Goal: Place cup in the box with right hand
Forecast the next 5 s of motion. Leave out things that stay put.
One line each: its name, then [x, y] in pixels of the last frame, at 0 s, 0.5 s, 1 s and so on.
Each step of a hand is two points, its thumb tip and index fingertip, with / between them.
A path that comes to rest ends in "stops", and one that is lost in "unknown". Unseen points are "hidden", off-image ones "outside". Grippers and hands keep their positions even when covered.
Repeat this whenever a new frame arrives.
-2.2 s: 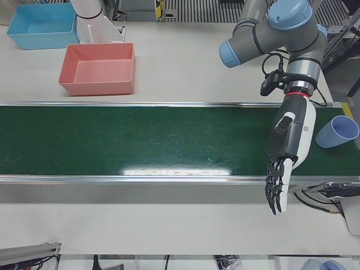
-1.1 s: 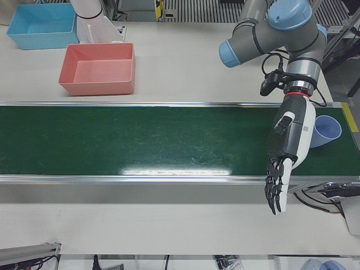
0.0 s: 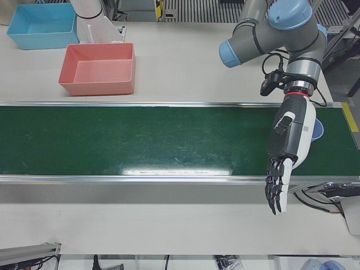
blue plastic cup: [305, 132] hidden hidden hidden [275, 131] [268, 131] [260, 131] [254, 131] [247, 131] [240, 130] [232, 130]

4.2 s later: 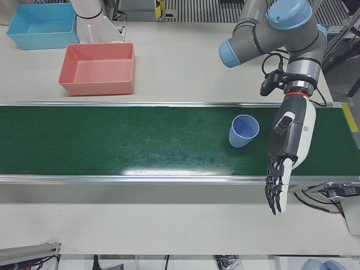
blue plastic cup: [244, 130] [236, 130] [228, 130] [221, 130] [213, 130] [205, 130] [198, 130] [191, 130] [184, 130] [177, 130] [170, 130]

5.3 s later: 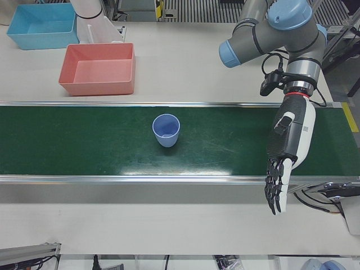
blue plastic cup: [166, 130] [158, 130] [149, 130] [141, 130] [133, 130] [125, 130] [118, 130] [111, 130] [104, 130] [96, 130] [89, 130]

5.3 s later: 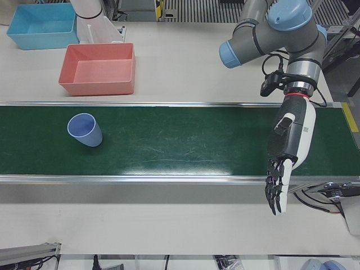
blue plastic cup: [84, 129] [75, 129] [67, 129] [61, 129] [54, 129] [47, 129] [39, 129] [31, 129] [25, 129] [19, 129] [11, 129]

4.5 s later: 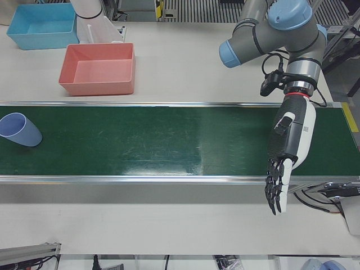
blue plastic cup: [19, 129] [11, 129] [4, 129] [2, 129] [0, 129] [0, 129] hidden hidden hidden hidden hidden

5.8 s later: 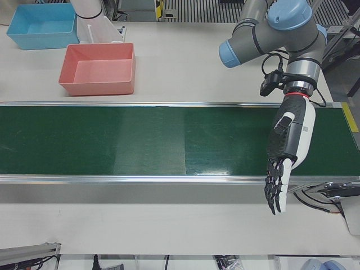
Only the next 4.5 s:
blue plastic cup: hidden hidden hidden hidden hidden hidden [25, 39] [64, 45] [86, 50] [108, 55]
left robot hand: outside outside outside outside outside outside [30, 32]/[46, 42] [64, 38]/[79, 51] [57, 30]/[67, 45] [49, 22]/[55, 38]

